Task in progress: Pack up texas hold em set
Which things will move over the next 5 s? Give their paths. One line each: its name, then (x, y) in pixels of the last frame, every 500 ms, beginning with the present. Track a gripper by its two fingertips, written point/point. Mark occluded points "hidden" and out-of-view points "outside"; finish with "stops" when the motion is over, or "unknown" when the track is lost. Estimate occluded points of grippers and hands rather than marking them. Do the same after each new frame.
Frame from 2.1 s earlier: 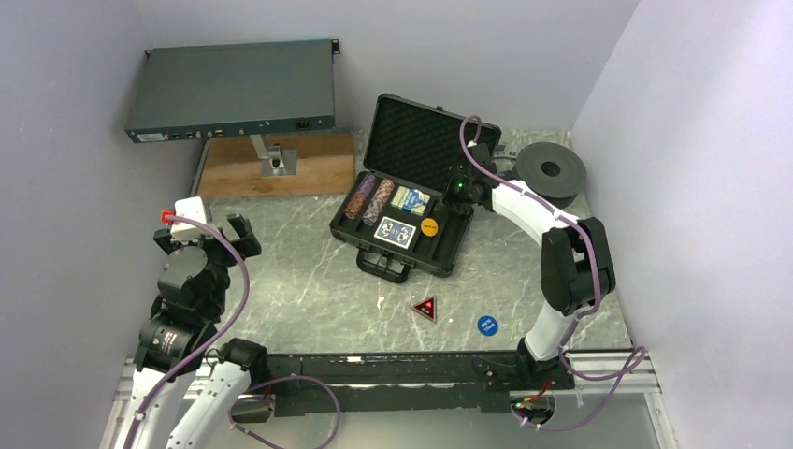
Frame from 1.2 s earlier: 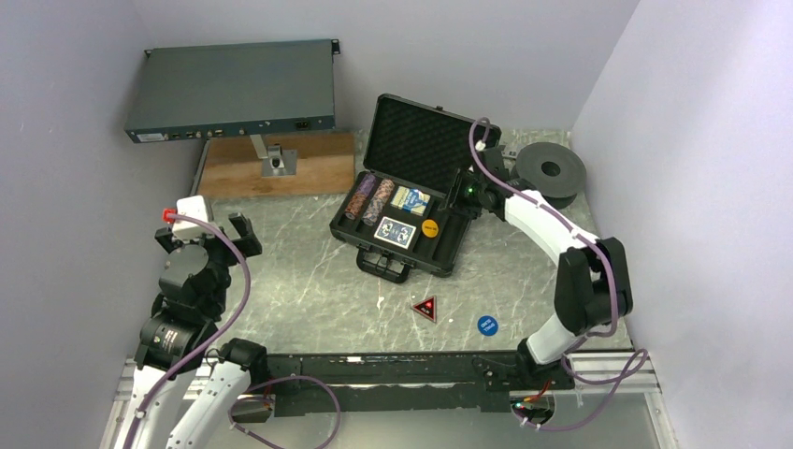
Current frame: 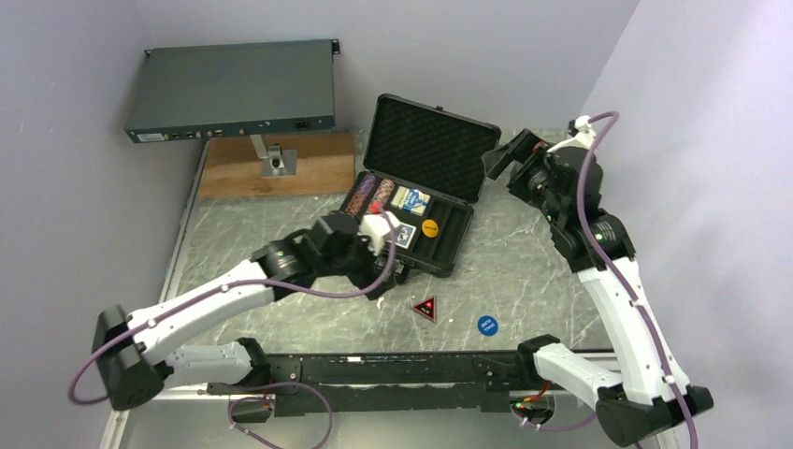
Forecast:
robot's left gripper: (374, 257)/(395, 284) (449, 268)/(461, 300) (467, 284)/(477, 317) (470, 297)/(484, 328) (476, 311)/(489, 343) (476, 309)/(488, 338) (481, 313)/(492, 340) (483, 314)/(492, 337) stops
robot's right gripper: (487, 154)/(519, 173) (516, 154)/(547, 173) (513, 156)/(545, 174) (506, 156)/(540, 172) (502, 156)/(535, 172) stops

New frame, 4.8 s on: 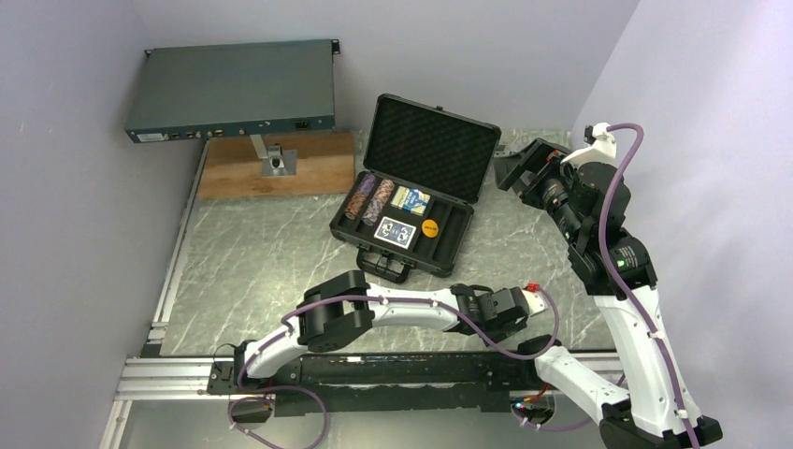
robot's left gripper: (487, 318)/(495, 335) (482, 315)/(491, 331) (468, 308)/(477, 324) (462, 300)/(472, 316) (457, 285)/(467, 301) (437, 259)/(448, 273) (418, 234)/(430, 247) (418, 224)/(430, 236) (417, 227)/(428, 239) (414, 229)/(429, 244) (421, 228)/(439, 244)

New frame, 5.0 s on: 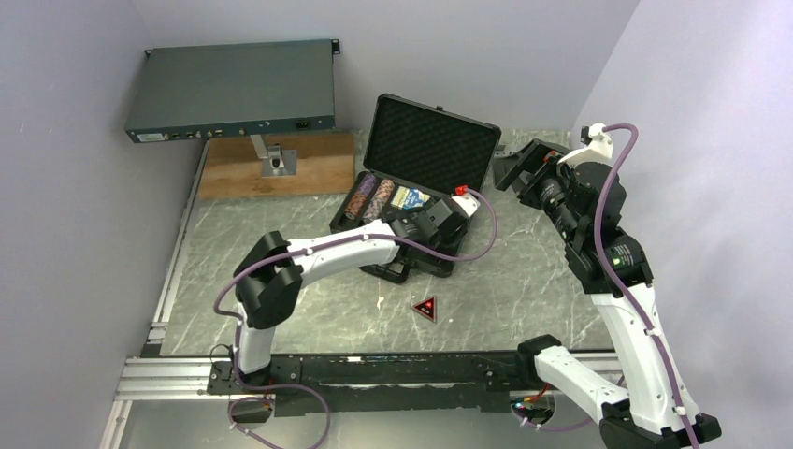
robot's left gripper: (421, 229)/(438, 245) (406, 221)/(424, 235) (348, 200)/(384, 219) (295, 209)/(333, 225) (276, 211)/(316, 225) (275, 211)/(315, 223) stops
robot's right gripper: (495, 159)/(529, 174) (492, 163)/(526, 177) (473, 170)/(505, 181) (438, 199)/(469, 208) (419, 250)/(454, 253) (413, 279)/(450, 282) (409, 293)/(446, 297) (408, 302)/(443, 305) stops

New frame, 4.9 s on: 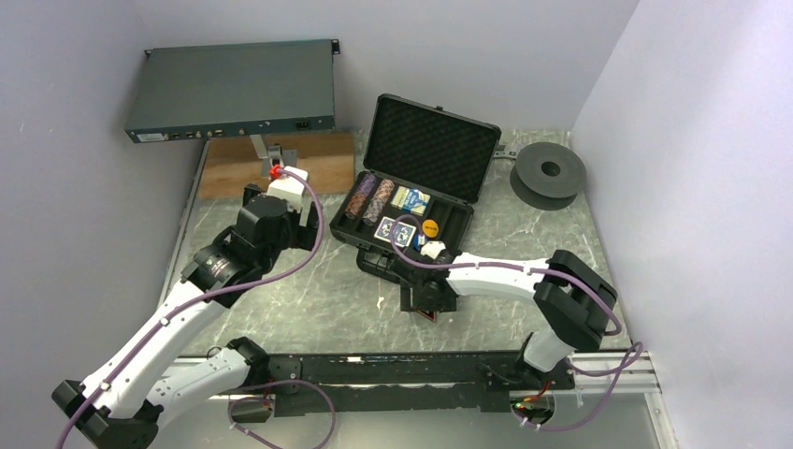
red and black triangular marker: (425, 309) (425, 309) (425, 309) (425, 309) (421, 303) (412, 282) (405, 256) (402, 233) (396, 229) stops
robot's right gripper: (410, 308)/(440, 308) (410, 306)/(438, 307) (410, 305)/(435, 307) (411, 305)/(434, 307) (407, 300)/(431, 301) (398, 285)/(422, 285) (388, 249)/(412, 248) (392, 233)/(414, 230) (383, 235)/(403, 225) stops

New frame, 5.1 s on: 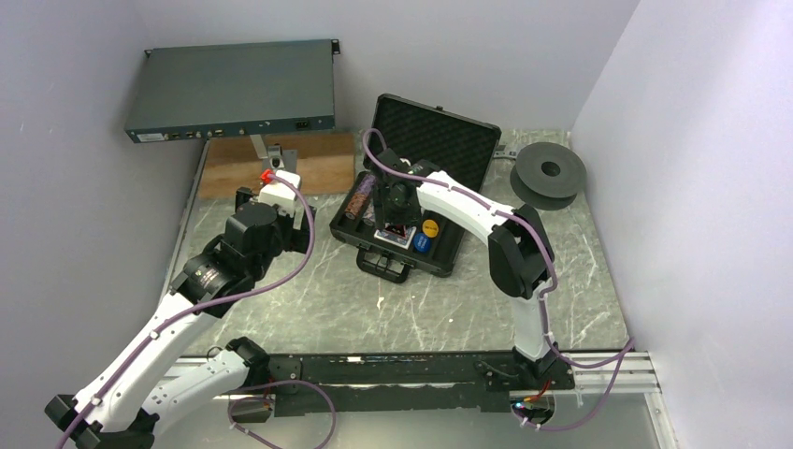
robot's right gripper: (383, 229)/(405, 227) (383, 231)/(404, 230) (383, 232)/(404, 231) (378, 232)/(407, 230) (378, 219)/(408, 215) (394, 192)/(425, 186) (447, 144)/(480, 139) (450, 128)/(478, 117) (458, 123)/(478, 114) stops

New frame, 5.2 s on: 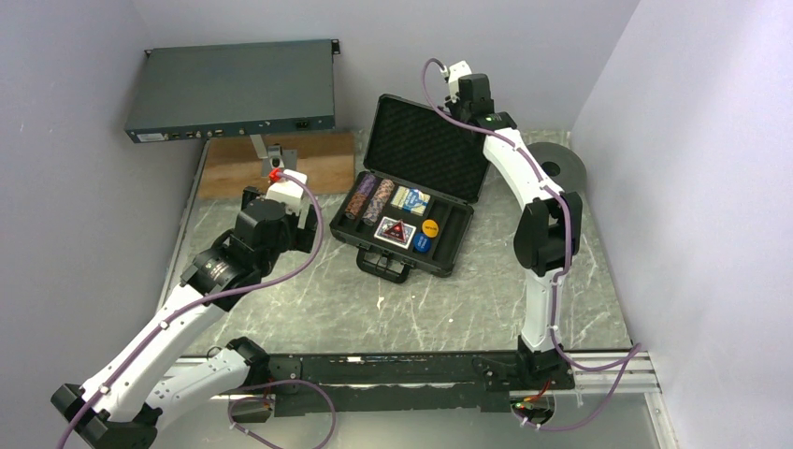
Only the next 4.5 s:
black poker case: (415, 189) (414, 189) (411, 191) (408, 195) (404, 205) (401, 216) stops
robot's right gripper: (465, 123)/(474, 119) (460, 125)/(468, 121) (453, 137)/(461, 134) (447, 148)/(456, 145) (426, 167)/(435, 164) (410, 196)/(420, 192) (407, 198)/(423, 193) (403, 208)/(414, 205) (396, 217)/(407, 214) (395, 225)/(399, 224)

